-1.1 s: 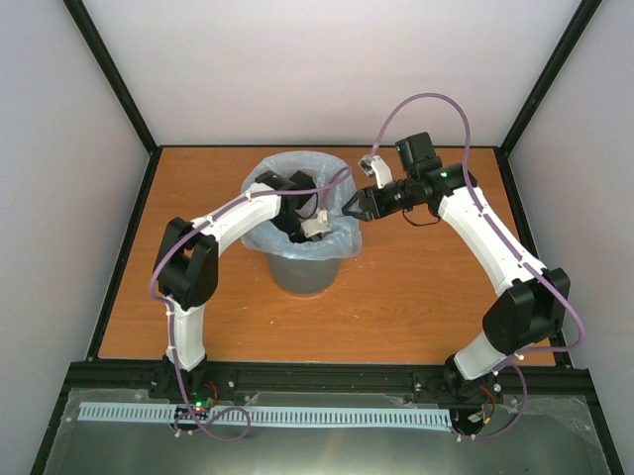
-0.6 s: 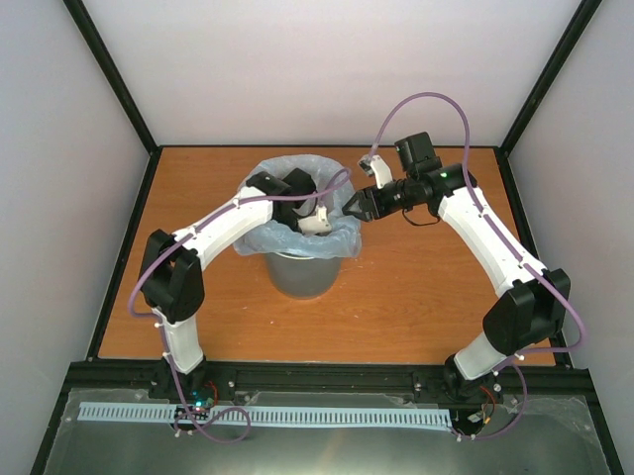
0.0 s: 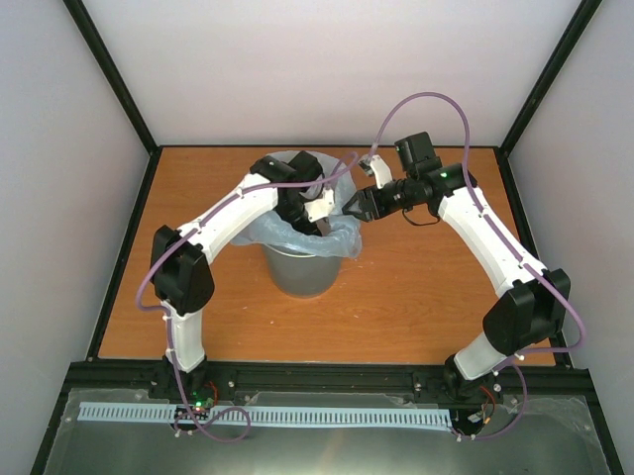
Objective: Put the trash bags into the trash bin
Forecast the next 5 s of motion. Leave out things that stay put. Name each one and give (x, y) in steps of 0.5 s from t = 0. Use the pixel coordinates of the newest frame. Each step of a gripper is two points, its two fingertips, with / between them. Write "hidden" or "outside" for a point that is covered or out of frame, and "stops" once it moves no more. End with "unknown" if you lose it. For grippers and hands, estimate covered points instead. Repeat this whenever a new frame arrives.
robot's left gripper: (308, 238)/(315, 251) (317, 217)/(325, 232) (310, 206)/(319, 223) (328, 189)/(340, 208) (334, 169)/(352, 190) (309, 102)/(335, 124) (187, 171)/(219, 176) (218, 230)/(240, 228) (216, 224)/(237, 219) (231, 233)/(245, 228) (240, 255)/(255, 248)
robot's right gripper: (344, 211)/(357, 206) (345, 211)/(358, 206) (346, 211)/(360, 205) (347, 211)/(360, 205) (347, 211)/(363, 203) (365, 194)/(383, 187) (374, 196)/(395, 190) (354, 233)/(373, 229) (345, 244)/(363, 241) stops

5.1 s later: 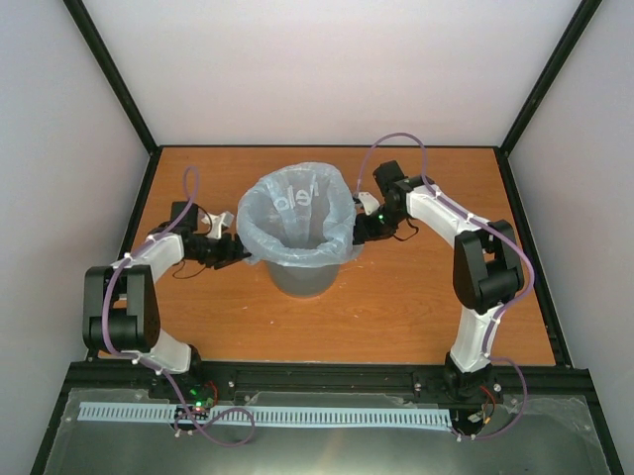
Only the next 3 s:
robot's left gripper: (242, 258)/(258, 251) (236, 251)/(255, 244) (229, 242)/(251, 238) (206, 230)/(232, 229) (171, 163)/(207, 167) (146, 119)/(189, 127) unknown
robot's right gripper: (344, 243)/(362, 240) (345, 239)/(364, 234) (361, 233)/(383, 226) (393, 215)/(417, 209) (402, 179)/(435, 169) (445, 112)/(493, 107) unknown

